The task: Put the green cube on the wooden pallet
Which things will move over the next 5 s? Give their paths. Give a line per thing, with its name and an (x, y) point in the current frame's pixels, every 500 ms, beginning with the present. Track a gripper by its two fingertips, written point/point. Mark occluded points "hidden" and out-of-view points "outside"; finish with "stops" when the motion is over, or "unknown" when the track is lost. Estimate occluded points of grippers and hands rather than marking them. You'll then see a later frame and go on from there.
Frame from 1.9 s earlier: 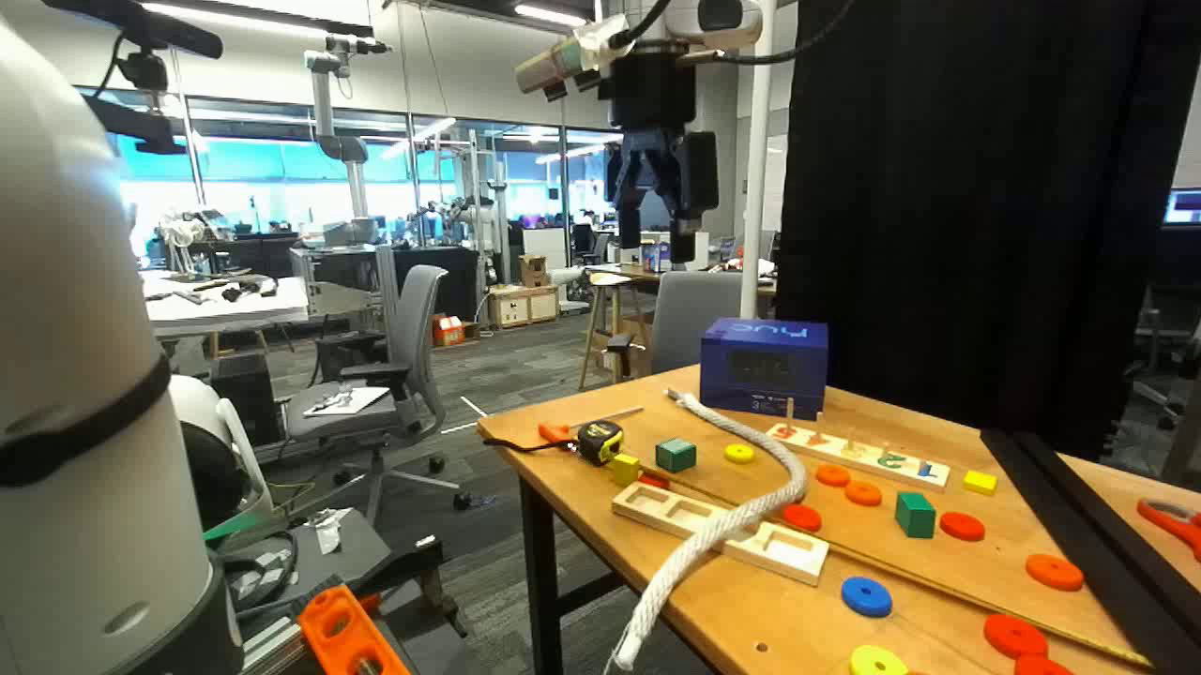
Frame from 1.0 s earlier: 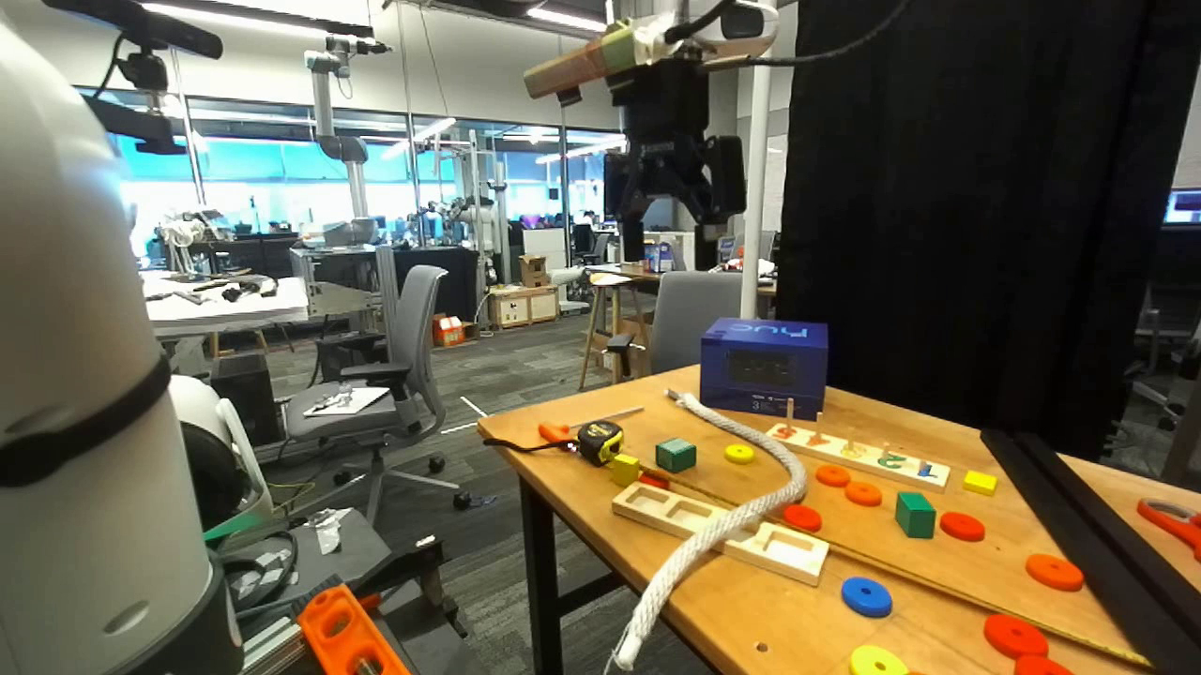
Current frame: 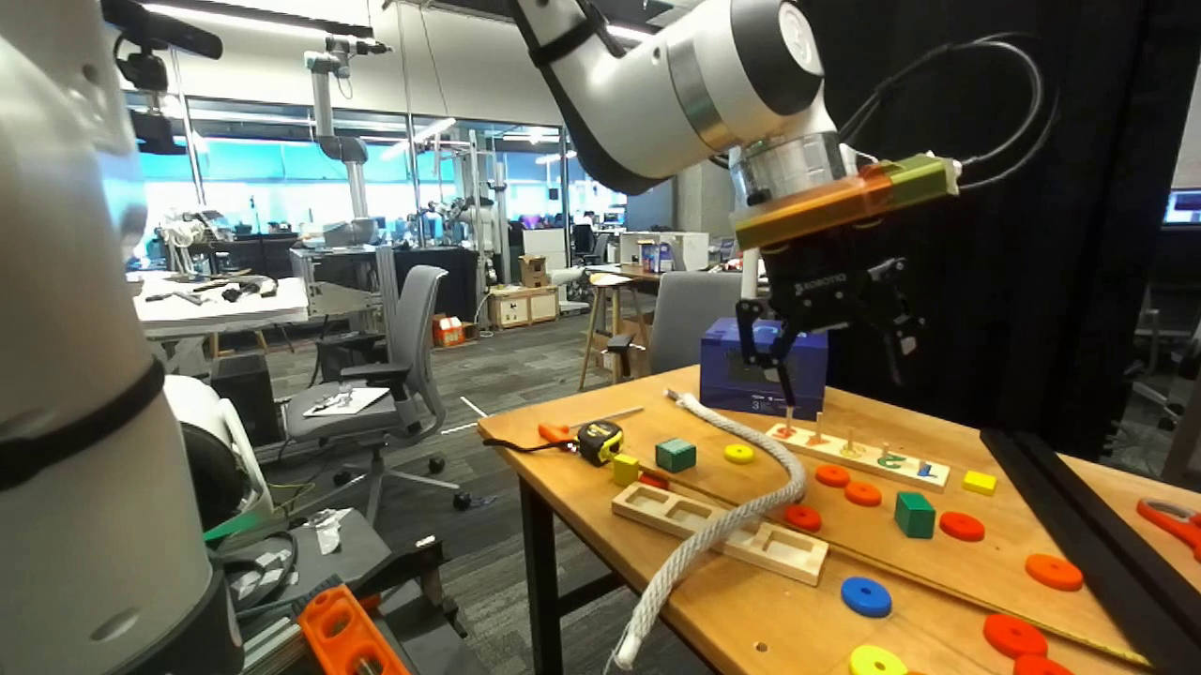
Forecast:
green cube: (914, 514) (914, 514) (914, 514) (914, 514) (912, 514) (906, 514) (900, 514) (880, 498) (846, 488) (807, 494) (768, 499)
gripper: (899, 381)/(797, 403) (932, 444)/(835, 457) (933, 471)/(842, 477) (947, 491)/(858, 497) (954, 506)/(865, 510) (945, 514)/(879, 517) (925, 520)/(899, 521) (883, 514)/(855, 508) (863, 486)/(834, 473) (788, 477)/(763, 462) (767, 507)/(744, 490)

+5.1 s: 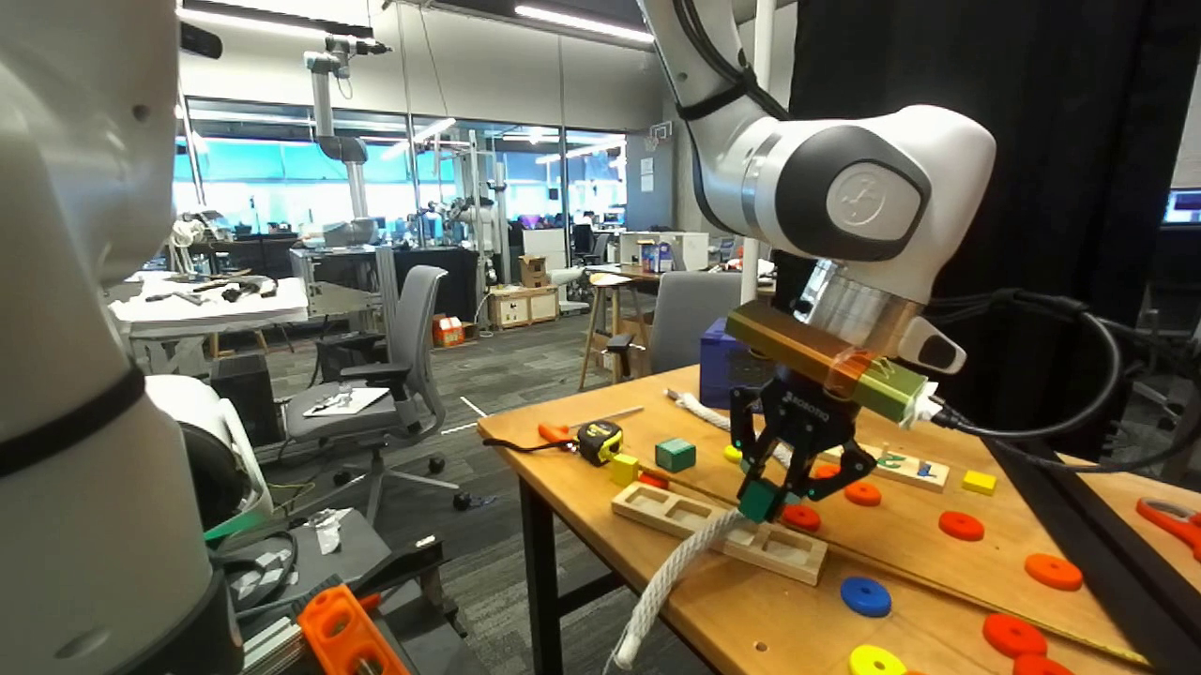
green cube: (758, 501) (766, 517) (775, 521) (783, 526) (798, 536) (801, 540) stops
gripper: (770, 518)/(746, 501) (776, 536)/(752, 519) (789, 536)/(764, 520) (794, 540)/(769, 523) (809, 551)/(784, 534) (814, 554)/(788, 537) (838, 566)/(769, 519) (851, 540)/(767, 485) (796, 434)/(720, 389) (682, 284)/(625, 270) (641, 226)/(566, 236)

